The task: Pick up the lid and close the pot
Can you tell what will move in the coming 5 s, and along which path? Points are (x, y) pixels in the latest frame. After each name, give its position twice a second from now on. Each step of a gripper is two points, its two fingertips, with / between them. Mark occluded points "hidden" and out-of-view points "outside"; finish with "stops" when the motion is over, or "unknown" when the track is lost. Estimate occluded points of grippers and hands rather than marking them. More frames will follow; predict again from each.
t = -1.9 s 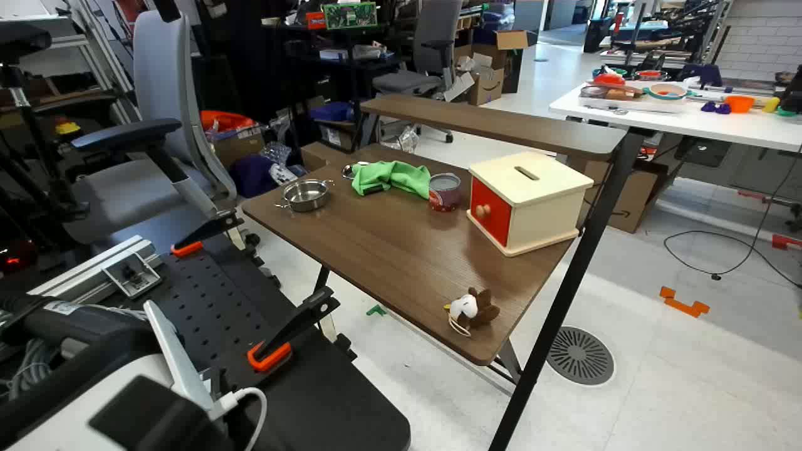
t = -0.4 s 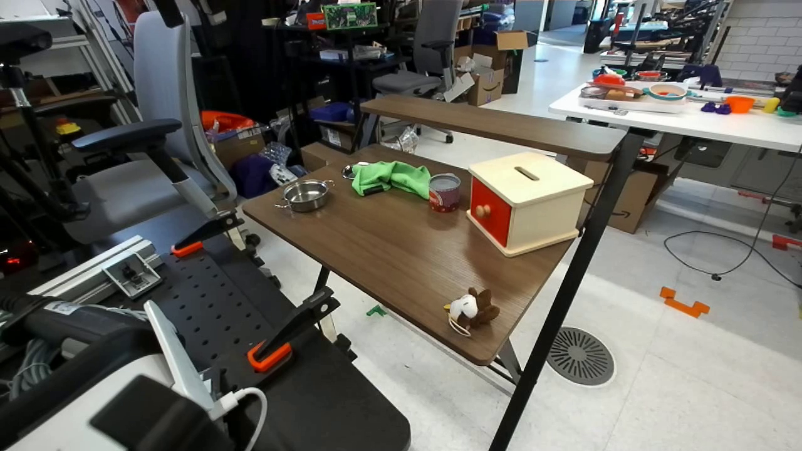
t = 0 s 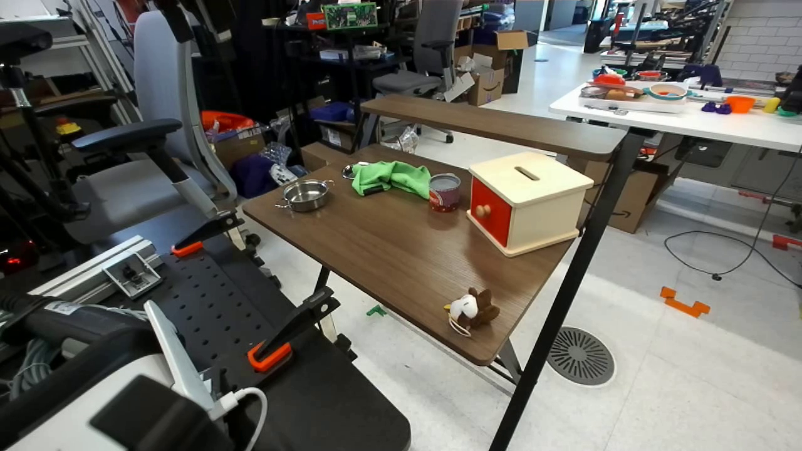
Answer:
gripper: (228, 59)/(189, 41) (228, 59)/(189, 41) (273, 62)/(247, 42) (307, 122)/(292, 99) (322, 152)/(313, 130) (335, 154)/(330, 133) (355, 158)/(352, 135) (355, 166)/(353, 144) (377, 165)/(375, 143) (379, 173)/(378, 151) (350, 151)/(347, 130)

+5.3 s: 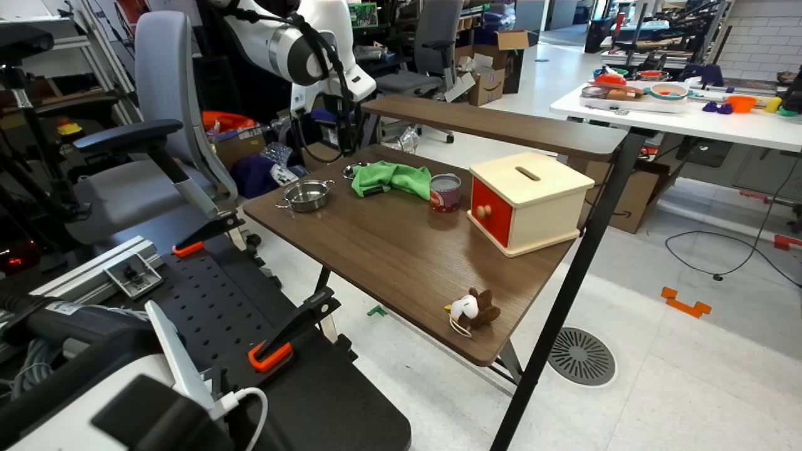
small silver lid: (357, 170) (357, 170) (357, 169) (354, 172) (340, 173) (319, 162) (309, 150) (308, 179) (302, 194) (286, 195) (291, 188)
green cloth: (390, 179) (390, 179) (392, 179) (392, 178) (385, 178) (367, 176) (357, 172) (358, 192) (358, 198) (346, 196) (348, 194)
gripper: (349, 155)/(347, 133) (356, 173)/(355, 152) (363, 177)/(362, 164) (361, 172)/(361, 168) (348, 173)/(347, 169) (327, 163)/(325, 160) (321, 150)/(317, 147) (322, 175)/(318, 172) (314, 191)/(310, 189) (298, 194)/(294, 191) (302, 185)/(298, 182)

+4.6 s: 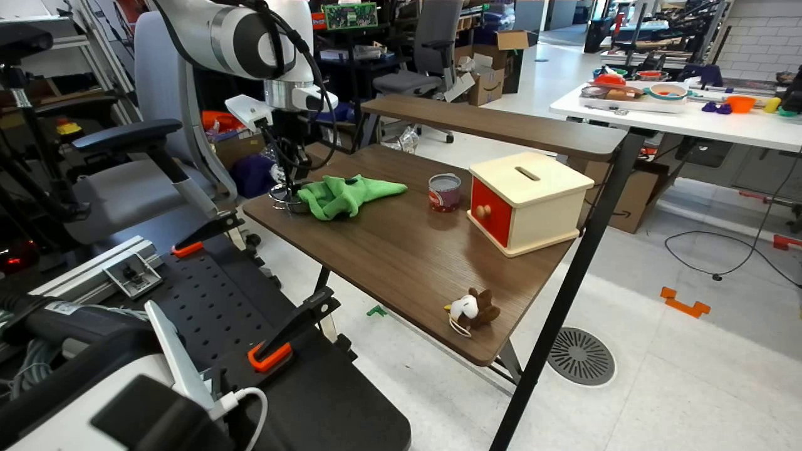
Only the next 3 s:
gripper: (297, 192)/(293, 189) (303, 185)/(299, 181) (309, 185)/(305, 182) (314, 188)/(302, 177) (320, 153)/(302, 139) stops

